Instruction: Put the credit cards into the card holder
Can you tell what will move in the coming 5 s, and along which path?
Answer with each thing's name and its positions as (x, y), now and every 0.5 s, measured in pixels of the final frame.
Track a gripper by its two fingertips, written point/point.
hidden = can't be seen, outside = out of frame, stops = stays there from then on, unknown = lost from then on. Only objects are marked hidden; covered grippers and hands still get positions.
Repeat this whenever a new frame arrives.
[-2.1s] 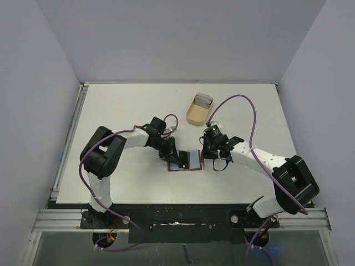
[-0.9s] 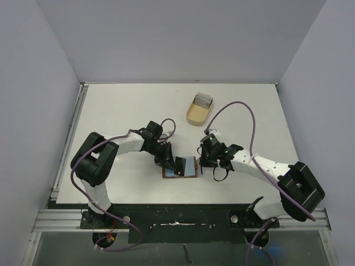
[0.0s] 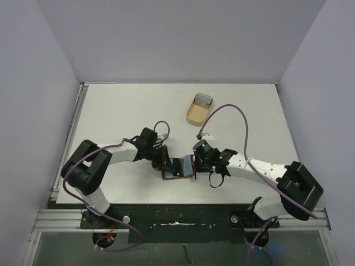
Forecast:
black credit card: (177, 167) (178, 166) (179, 165) (179, 164) (179, 165) (182, 165) (181, 165) (181, 165) (185, 163) stops
pale credit card with black stripe: (194, 171) (198, 172) (199, 164) (199, 164) (197, 165) (197, 165) (198, 169) (202, 166) (200, 167) (196, 168) (202, 163)
robot's left gripper: (175, 171)/(175, 171) (176, 170)/(176, 170) (177, 168)/(177, 168) (176, 167)/(176, 167) (175, 170)/(175, 170) (178, 168)/(179, 168) (175, 164)/(178, 163) (175, 165)/(179, 164) (180, 166)/(184, 164) (185, 162)/(189, 161) (177, 157)/(182, 156)
robot's right gripper: (194, 168)/(194, 168) (198, 170)/(198, 170) (199, 160)/(199, 160) (200, 161)/(200, 161) (199, 162)/(199, 162) (198, 162)/(198, 162) (198, 165)/(198, 165) (203, 162)/(203, 162) (199, 162)/(199, 162) (197, 163)/(197, 163) (202, 158)/(202, 158)

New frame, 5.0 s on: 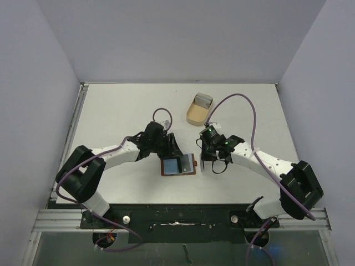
pale credit card with black stripe: (202, 163) (200, 163) (198, 162) (195, 161) (188, 161) (183, 163) (183, 163) (185, 163) stops
robot's left gripper: (177, 157)/(182, 155) (177, 161)/(182, 159) (185, 162)/(189, 160) (170, 153)/(175, 151) (157, 169)/(161, 166) (162, 167)/(164, 165) (163, 167)/(163, 167) (163, 169)/(163, 169) (164, 167)/(166, 166) (168, 171)/(170, 169) (169, 171)/(169, 171)
robot's right gripper: (203, 158)/(203, 158) (199, 159)/(199, 159) (196, 158)/(196, 158) (204, 157)/(204, 157) (186, 156)/(186, 156) (181, 159)/(181, 159) (182, 159)/(182, 159) (185, 159)/(185, 159) stops

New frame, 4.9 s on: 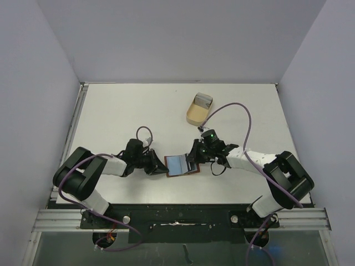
robot's right gripper: (187, 160)/(187, 160) (187, 160)/(187, 160) (188, 161)/(188, 161) (187, 161)/(187, 161) (186, 161)/(186, 161) (185, 162)/(185, 162) (183, 164)/(183, 164) (184, 163)/(188, 164) (178, 167)/(183, 167) (179, 165)/(185, 164) (184, 160)/(194, 159)

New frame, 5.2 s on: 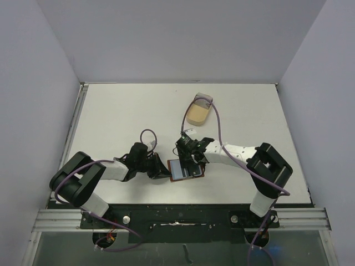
robot's left gripper: (171, 175)/(171, 175) (171, 174)/(171, 174) (166, 166)/(169, 165) (171, 164)/(174, 162) (173, 165)/(175, 164) (177, 165)/(178, 165) (187, 160)/(189, 159) (188, 164)/(191, 163) (164, 162)/(168, 161) (158, 167)/(162, 165) (156, 167)/(160, 165)
robot's right gripper: (185, 165)/(196, 163) (189, 164)/(197, 163) (184, 160)/(188, 159) (185, 166)/(187, 165) (185, 167)/(186, 167) (185, 167)/(185, 167) (196, 159)/(199, 159) (207, 119)/(215, 118) (203, 101)/(213, 96) (202, 101)/(211, 93) (204, 102)/(213, 94)

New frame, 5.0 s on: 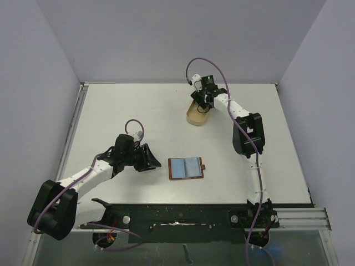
silver credit card: hidden hidden hidden hidden (189, 107) (182, 129) (176, 135) (175, 141) (177, 150) (179, 161) (180, 168)
tan oval tray with card stack: (199, 110) (201, 108) (203, 107) (202, 102) stops
robot's left gripper: (156, 167)/(160, 165) (155, 167)/(159, 165) (156, 167)/(160, 165) (156, 166)/(160, 164) (159, 157)/(162, 155) (164, 140)/(166, 138) (169, 136)/(170, 135) (171, 137)/(171, 137) (176, 153)/(176, 153) (179, 162)/(179, 162) (178, 165)/(178, 165)
robot's right gripper: (204, 102)/(213, 94) (206, 99)/(212, 94) (208, 97)/(210, 96) (198, 100)/(198, 100) (193, 111)/(193, 111) (185, 136)/(185, 136) (177, 142)/(177, 142) (177, 145)/(180, 144) (193, 151)/(200, 152) (197, 162)/(204, 162) (198, 164)/(203, 164)

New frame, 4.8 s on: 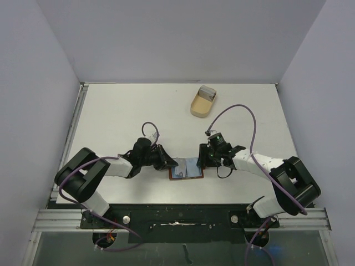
brown card holder with blue sleeves: (186, 168) (185, 168) (183, 169) (180, 170) (178, 170) (176, 171) (174, 171) (171, 171) (167, 168) (163, 166) (162, 167)
silver credit card: (180, 167) (181, 168) (182, 169) (183, 170) (184, 171) (183, 171) (181, 172) (178, 172) (173, 169) (170, 168) (168, 169)
robot's left gripper: (178, 164)/(178, 164) (178, 165)/(178, 165) (179, 165)/(179, 165) (179, 166)/(179, 166) (182, 167)/(182, 167) (174, 166)/(178, 165) (155, 168)/(160, 166) (157, 170)/(157, 170) (151, 166)/(151, 166) (149, 165)/(149, 165) (148, 165)/(148, 165)
robot's right gripper: (198, 165)/(204, 165) (198, 164)/(203, 164) (196, 165)/(201, 165) (194, 167)/(198, 168) (191, 168)/(195, 169) (190, 170)/(194, 170) (187, 172)/(191, 172) (185, 171)/(190, 171) (185, 168)/(189, 163) (182, 174)/(184, 167) (177, 173)/(177, 170)

